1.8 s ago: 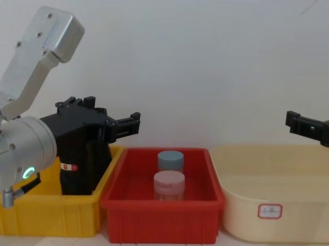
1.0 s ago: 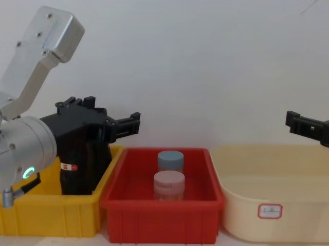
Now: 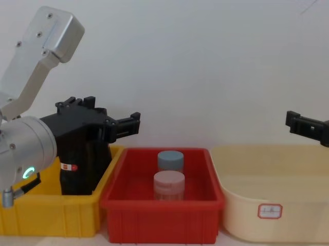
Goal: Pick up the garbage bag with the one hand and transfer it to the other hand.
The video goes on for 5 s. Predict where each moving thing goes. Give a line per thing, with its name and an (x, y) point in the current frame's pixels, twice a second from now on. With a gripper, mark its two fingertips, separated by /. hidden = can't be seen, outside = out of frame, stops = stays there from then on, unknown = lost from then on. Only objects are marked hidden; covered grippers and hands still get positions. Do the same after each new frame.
robot's left gripper: (94, 101)/(136, 118) (94, 101)/(136, 118) (94, 101)/(136, 118) (93, 100)/(135, 118) (85, 99)/(128, 117) (66, 104)/(107, 122) (56, 119)/(95, 135) (54, 121)/(92, 135) (45, 126)/(84, 138) (51, 127)/(89, 140) (53, 127)/(90, 140)

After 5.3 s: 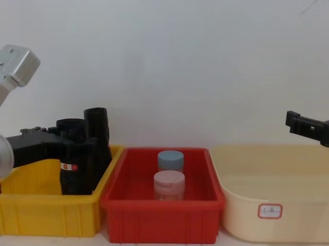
black garbage bag roll: (75, 165) (77, 165) (79, 161) (87, 138) (107, 99) (134, 68) (161, 60) (182, 66) (199, 73) (198, 75) (199, 75)
robot's left gripper: (58, 131)/(94, 143) (70, 135)/(96, 144) (76, 137)/(93, 143) (86, 112)/(101, 118) (106, 54)/(121, 60) (135, 15)/(149, 19) (164, 15)/(178, 17) (189, 21)/(203, 21) (205, 23)/(219, 23) (214, 24)/(229, 25) (215, 25)/(229, 25)
robot's right gripper: (287, 115)/outside (287, 115)/outside (286, 115)/outside (275, 115)/(318, 104) (258, 111)/(295, 95) (241, 114)/(269, 90) (227, 122)/(247, 92) (215, 133)/(236, 103) (203, 142)/(226, 112) (183, 132)/(209, 105) (172, 122)/(199, 98)

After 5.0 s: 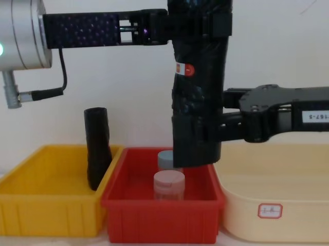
black garbage bag roll: (199, 75) (202, 77) (200, 77) (197, 76) (199, 73) (218, 66) (241, 63) (261, 67) (278, 74) (286, 86) (289, 139)
robot's left gripper: (215, 25)/(229, 25) (218, 28)/(233, 28) (218, 30)/(232, 31) (218, 31)/(232, 31) (214, 31)/(238, 32) (195, 37)/(227, 37) (167, 44)/(198, 40) (151, 49)/(182, 44) (128, 75)/(162, 75) (114, 108)/(149, 112) (111, 118)/(146, 123)
robot's right gripper: (172, 122)/(199, 98) (163, 112)/(191, 91) (153, 101)/(180, 85) (155, 95)/(171, 86) (160, 89)/(176, 82) (183, 79)/(199, 72) (209, 76)/(225, 69) (231, 78)/(249, 71) (252, 84)/(271, 77) (263, 97)/(281, 89) (258, 107)/(285, 94)

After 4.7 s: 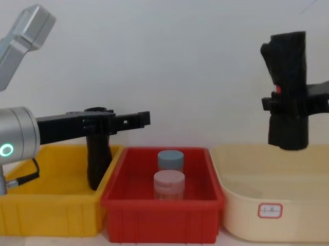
black garbage bag roll: (287, 91) (290, 172) (287, 171) (285, 171) stops
robot's left gripper: (112, 114)/(147, 118) (111, 120)/(146, 125) (110, 122)/(145, 127) stops
robot's right gripper: (263, 102)/(281, 93) (256, 109)/(287, 93) (255, 111)/(288, 94) (240, 98)/(273, 80) (213, 93)/(244, 74) (205, 121)/(234, 100) (196, 147)/(223, 122) (186, 163)/(210, 135) (175, 172)/(198, 145) (160, 173)/(185, 149) (148, 180)/(174, 157)

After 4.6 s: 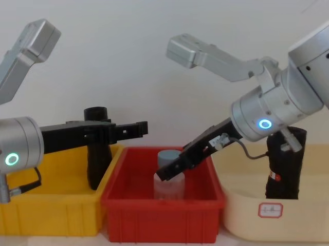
pink-lidded toothpick jar: (169, 195) (169, 195) (169, 195) (169, 195) (170, 194) (171, 193) (188, 169) (215, 129) (243, 89) (275, 71) (310, 77)
robot's right gripper: (157, 175)/(182, 151) (148, 180)/(173, 157) (148, 182)/(174, 160) (151, 188)/(177, 167) (152, 191)/(177, 171) (156, 188)/(173, 175) (158, 184)/(176, 170) (183, 144)/(202, 130) (227, 83)/(247, 71) (262, 53)/(284, 41) (298, 68)/(320, 55)

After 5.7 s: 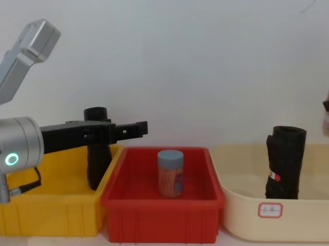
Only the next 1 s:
pink-lidded toothpick jar: (328, 114) (309, 157) (289, 200)
robot's right gripper: (324, 105)/outside (322, 117)/outside (316, 91)/outside

